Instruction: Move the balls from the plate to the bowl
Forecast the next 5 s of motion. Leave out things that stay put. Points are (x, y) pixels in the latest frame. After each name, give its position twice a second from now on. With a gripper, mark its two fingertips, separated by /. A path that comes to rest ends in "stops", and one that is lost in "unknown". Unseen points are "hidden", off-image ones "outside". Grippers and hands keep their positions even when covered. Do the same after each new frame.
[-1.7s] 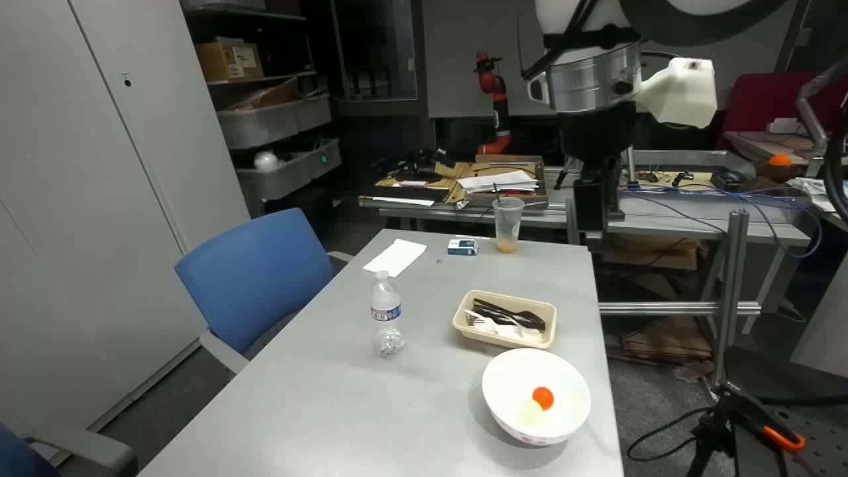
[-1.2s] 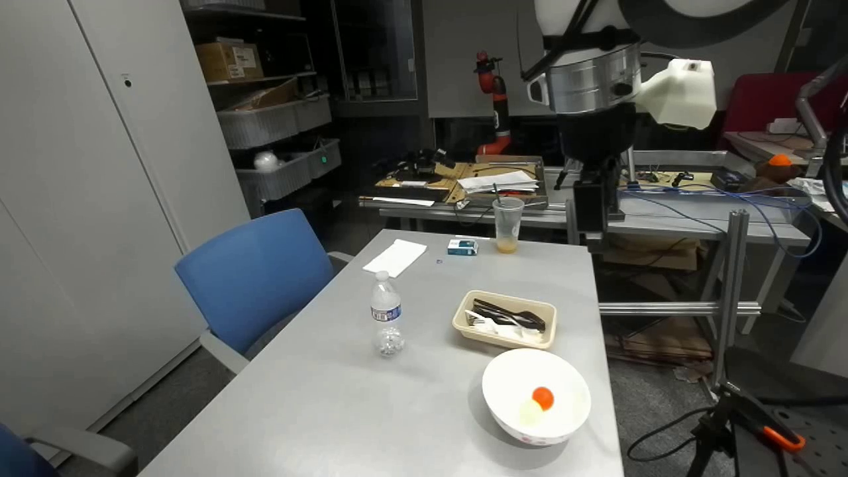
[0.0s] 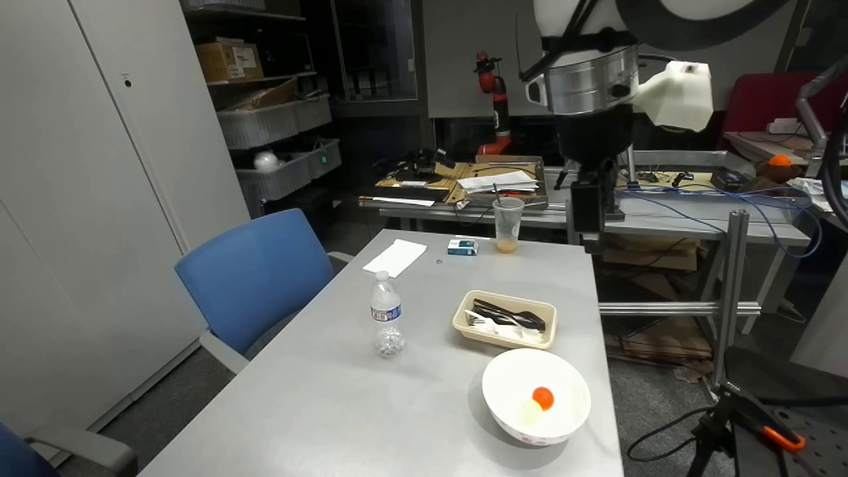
gripper: (606, 211)/(595, 248) (574, 219)/(563, 252) (550, 186)/(540, 211) (549, 191)/(538, 217) (546, 249)/(540, 285) (549, 311)/(543, 352) (548, 334)/(540, 377) (550, 339)/(541, 384) (547, 399)/(531, 459) (532, 435)/outside (544, 466)/outside

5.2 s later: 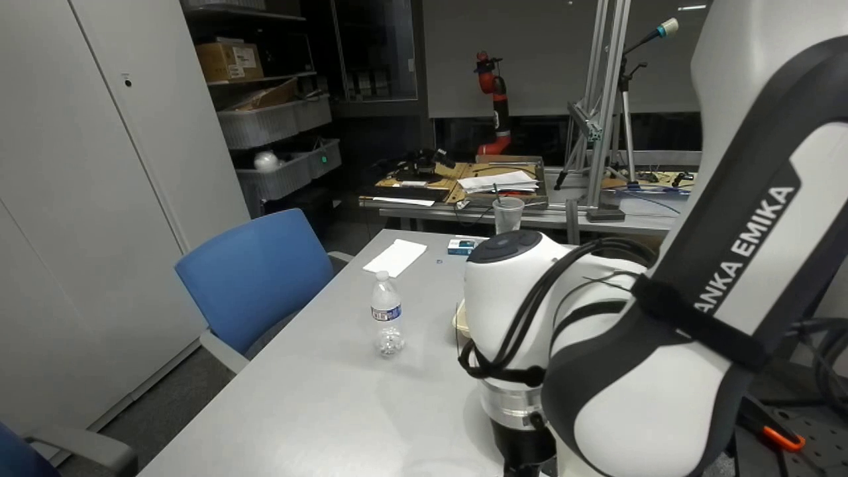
gripper: (548, 474)/outside outside (536, 476)/outside outside outside outside outside outside outside (499, 450)/(486, 476) (510, 381)/(497, 401)

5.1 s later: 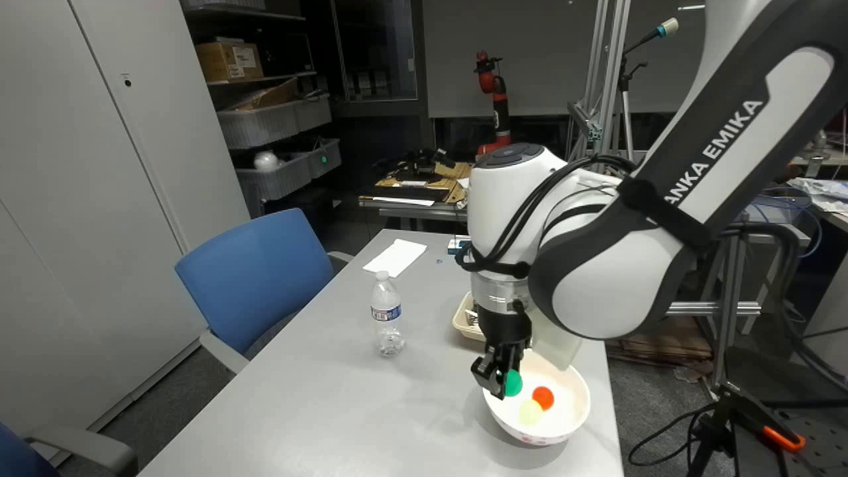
green ball: (510, 383) (517, 372) (523, 372) (530, 378) (529, 387) (520, 392) (523, 396) (521, 395) (523, 397) hidden hidden
gripper: (511, 375)/(499, 394) (516, 365)/(504, 383) (525, 364)/(512, 381) (533, 371)/(520, 386) (533, 371)/(518, 389) (538, 360)/(510, 391) (539, 362)/(508, 392) (535, 363)/(504, 395) (530, 393)/(499, 434) (544, 427)/outside (568, 456)/outside

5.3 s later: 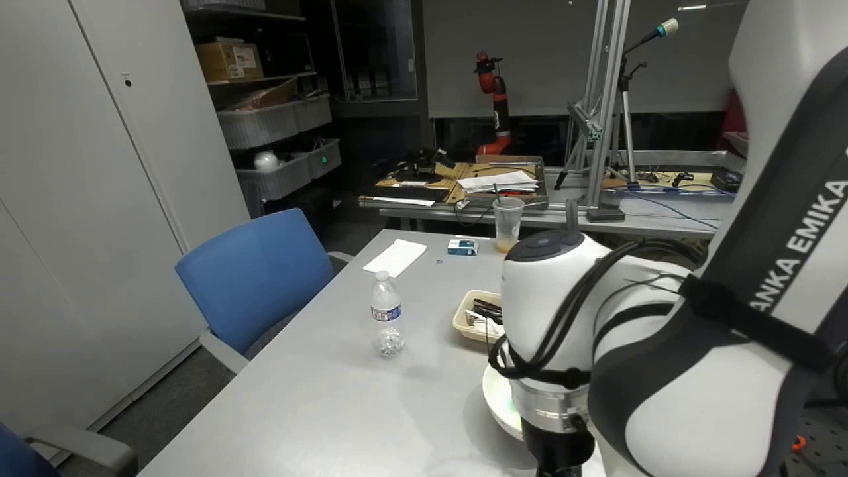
purple ball: hidden hidden hidden hidden hidden hidden (518, 448) (520, 398) (523, 367) (520, 359) (511, 378)
gripper: outside outside outside outside outside outside (526, 465)/outside (519, 383)/(510, 402) (531, 359)/(520, 374) (524, 352)/(513, 366) (526, 350)/(510, 370)

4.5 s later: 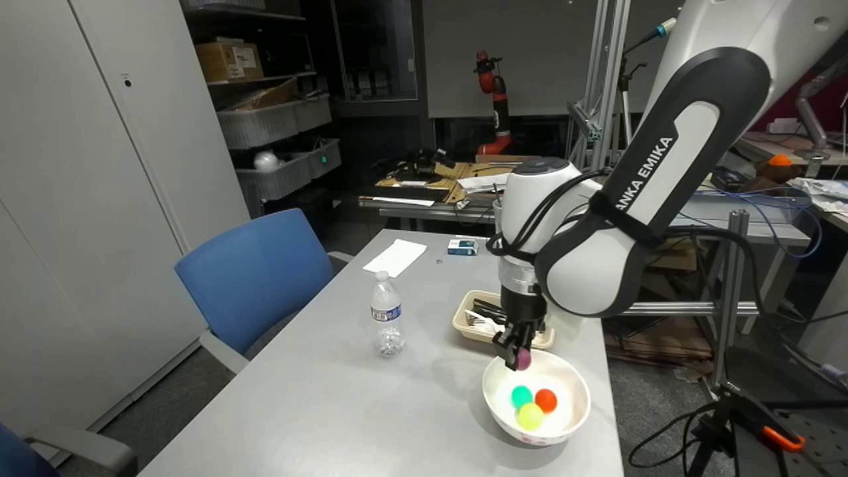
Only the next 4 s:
purple ball: (519, 359) (511, 379) (515, 402) stops
gripper: (524, 353)/(513, 366) (527, 349)/(510, 371) (531, 343)/(506, 373) (536, 350)/(511, 382) (536, 339)/(511, 373) (536, 319)/(515, 356) (538, 313)/(517, 351) stops

